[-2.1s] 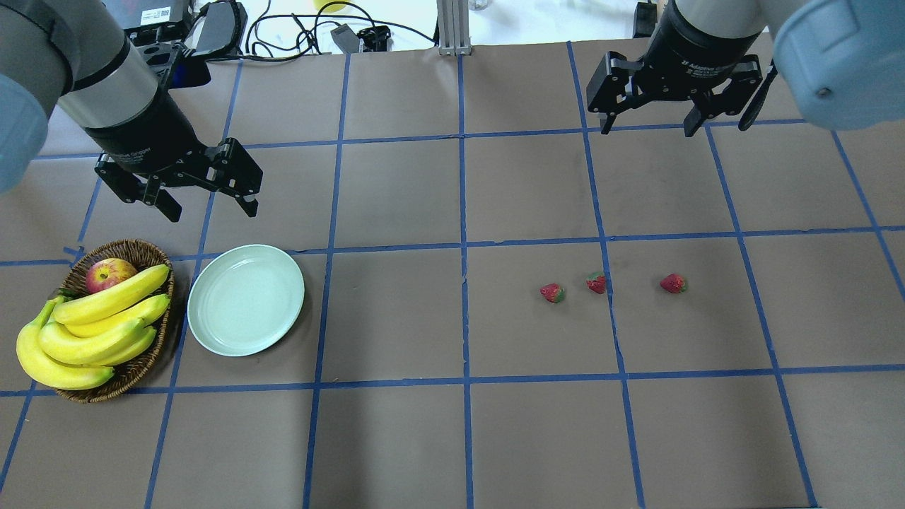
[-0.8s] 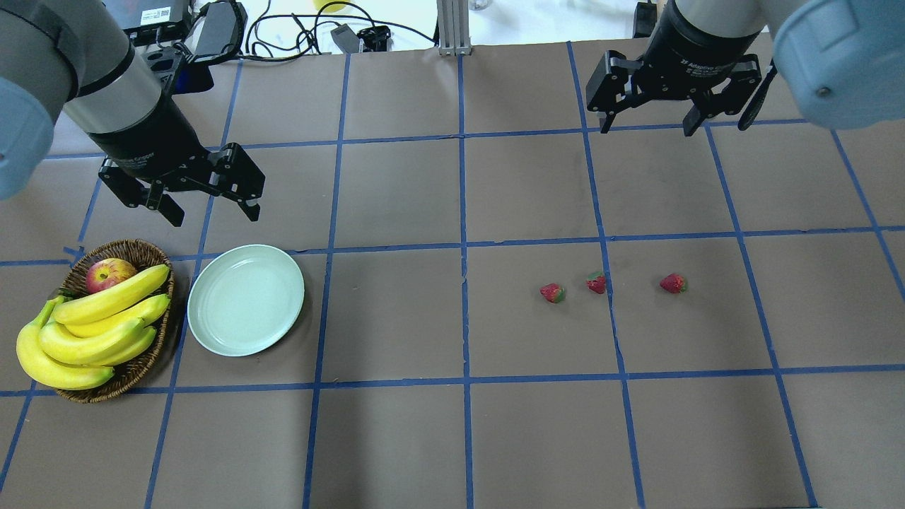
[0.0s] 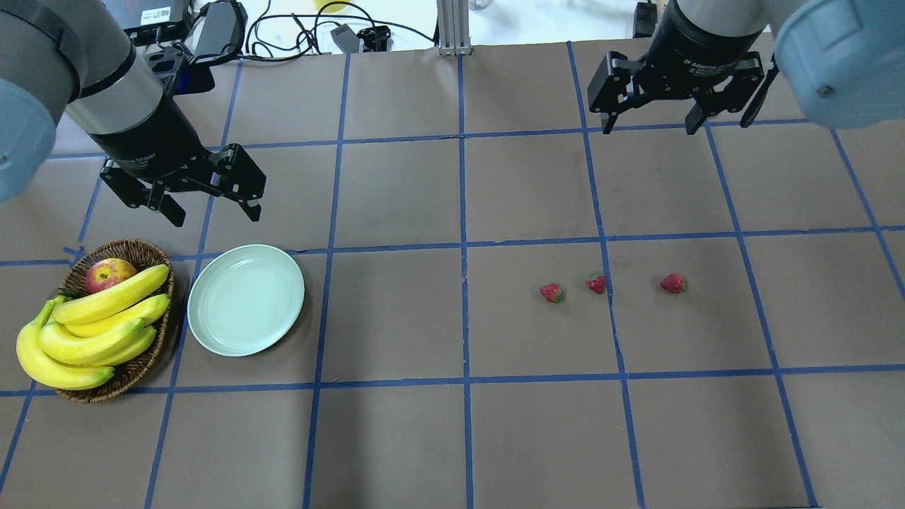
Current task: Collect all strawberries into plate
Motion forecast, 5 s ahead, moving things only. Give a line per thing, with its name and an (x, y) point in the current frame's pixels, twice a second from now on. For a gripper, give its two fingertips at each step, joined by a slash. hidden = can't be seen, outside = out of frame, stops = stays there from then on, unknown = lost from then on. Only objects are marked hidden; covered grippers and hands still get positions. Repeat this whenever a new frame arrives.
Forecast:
robot's right gripper: (609, 126)/(686, 127) (610, 128)/(687, 129) (610, 129)/(687, 129) (610, 130)/(687, 130) (613, 135)/(690, 135) (612, 139)/(688, 137) (565, 170)/(630, 167) (536, 235)/(590, 234) (530, 274)/(581, 275) (524, 282)/(572, 282) (539, 289)/(562, 289)

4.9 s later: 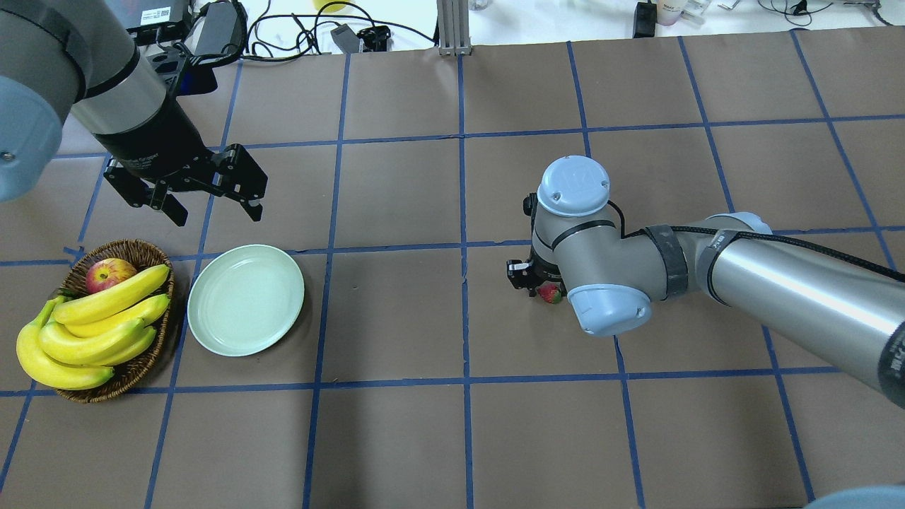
red strawberry: (550, 293) (542, 289) (504, 266) (435, 268) (400, 278) (392, 284) stops
red strawberry: hidden hidden hidden (597, 283) (597, 283) (597, 283) (597, 283) (597, 283) (597, 283) (594, 282) (547, 276)
robot's right gripper: (533, 287)/(566, 287) (539, 285)/(559, 286) (494, 259)/(514, 262) (416, 259)/(436, 263) (393, 272)/(413, 276) (404, 254)/(455, 259) (505, 237)/(559, 242) (565, 265)/(616, 259) (575, 289)/(619, 281) (580, 293)/(610, 288) (543, 283)/(558, 284)

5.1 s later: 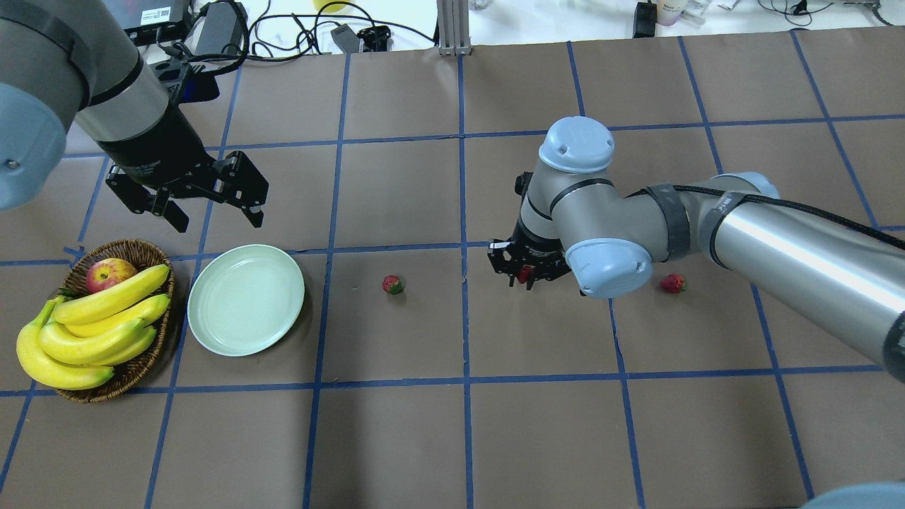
red strawberry: (525, 273) (450, 270) (433, 273) (423, 277) stops
red strawberry: (674, 283) (674, 283) (674, 283) (674, 283) (674, 283) (674, 283) (674, 283) (671, 281) (662, 276) (553, 281) (461, 286)
robot's right gripper: (514, 279)/(529, 282) (436, 275)/(451, 279) (420, 277)/(435, 281) (420, 257)/(469, 269) (551, 244)/(601, 248) (644, 267)/(692, 264) (655, 282)/(701, 278) (655, 287)/(691, 286) (653, 278)/(674, 279) (536, 268)/(557, 272) (445, 294)/(466, 298)

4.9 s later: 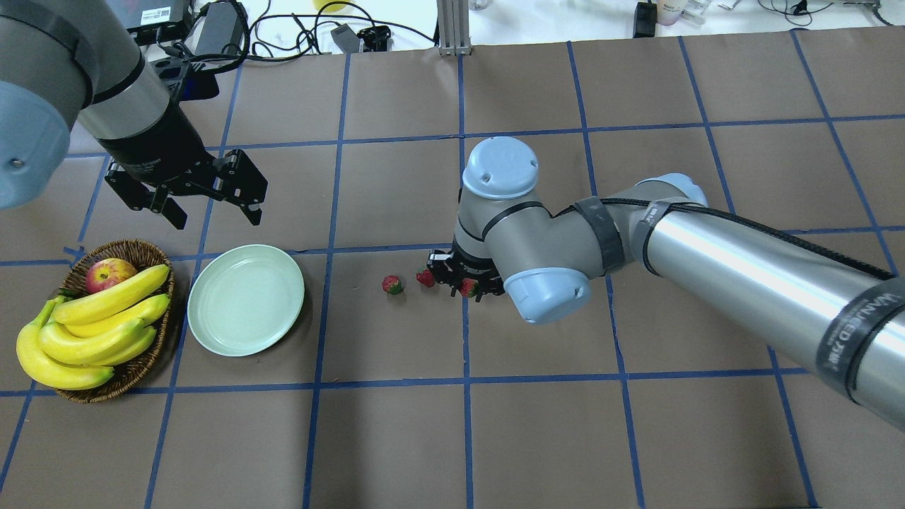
red strawberry: (468, 286) (441, 289) (413, 292) stops
robot's left gripper: (188, 224)/(256, 220) (188, 224)/(256, 220) (187, 225)/(256, 220) (187, 225)/(256, 220) (188, 225)/(255, 219) (230, 213)/(293, 210) (316, 209)/(372, 212) (363, 245)/(413, 249) (387, 262)/(435, 269) (394, 265)/(439, 272) (398, 268)/(440, 274)
robot's right gripper: (460, 288)/(481, 292) (417, 300)/(438, 305) (397, 293)/(424, 299) (402, 271)/(453, 282) (491, 194)/(552, 202) (588, 141)/(663, 144) (613, 137)/(695, 134) (617, 138)/(700, 131) (621, 135)/(703, 128) (611, 139)/(692, 133) (607, 135)/(686, 130)

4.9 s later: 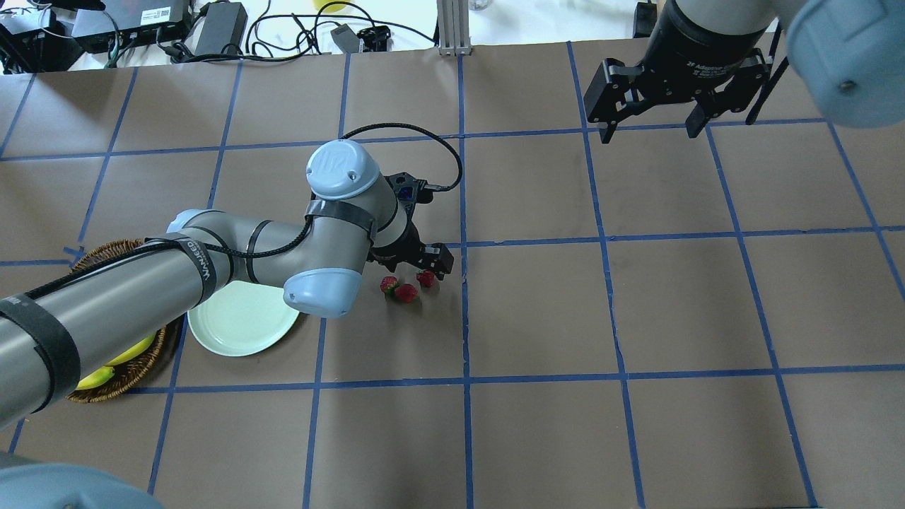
red strawberry: (426, 277) (424, 275) (419, 260) (328, 236) (244, 218) (215, 259) (214, 275) (225, 281) stops
robot's left gripper: (396, 267)/(440, 274) (405, 271)/(436, 275) (417, 254)/(433, 256) (356, 206)/(373, 208) (233, 217)/(251, 220) (200, 265)/(217, 266) (197, 270)/(225, 272) (223, 251)/(272, 248) (310, 244)/(361, 237) (354, 265)/(401, 243) (363, 292)/(406, 265)

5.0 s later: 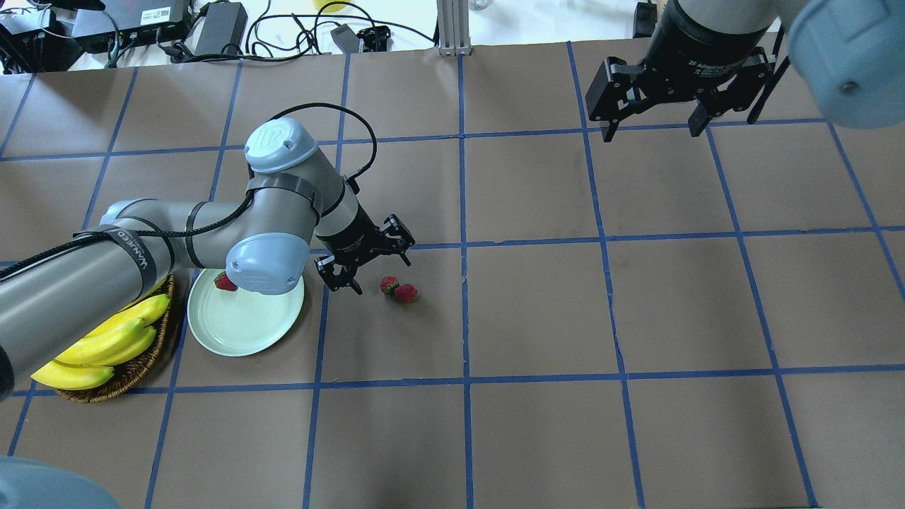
red strawberry: (390, 284) (390, 285) (384, 285) (326, 248) (269, 220) (232, 259) (241, 274) stops
robot's left gripper: (363, 292)/(406, 265) (369, 299)/(406, 274) (383, 295)/(397, 284) (360, 251)/(375, 241) (257, 227)/(276, 223) (225, 268)/(244, 265) (218, 276)/(250, 271) (228, 252)/(282, 239) (307, 235)/(359, 223) (361, 269)/(412, 254) (377, 308)/(425, 287)

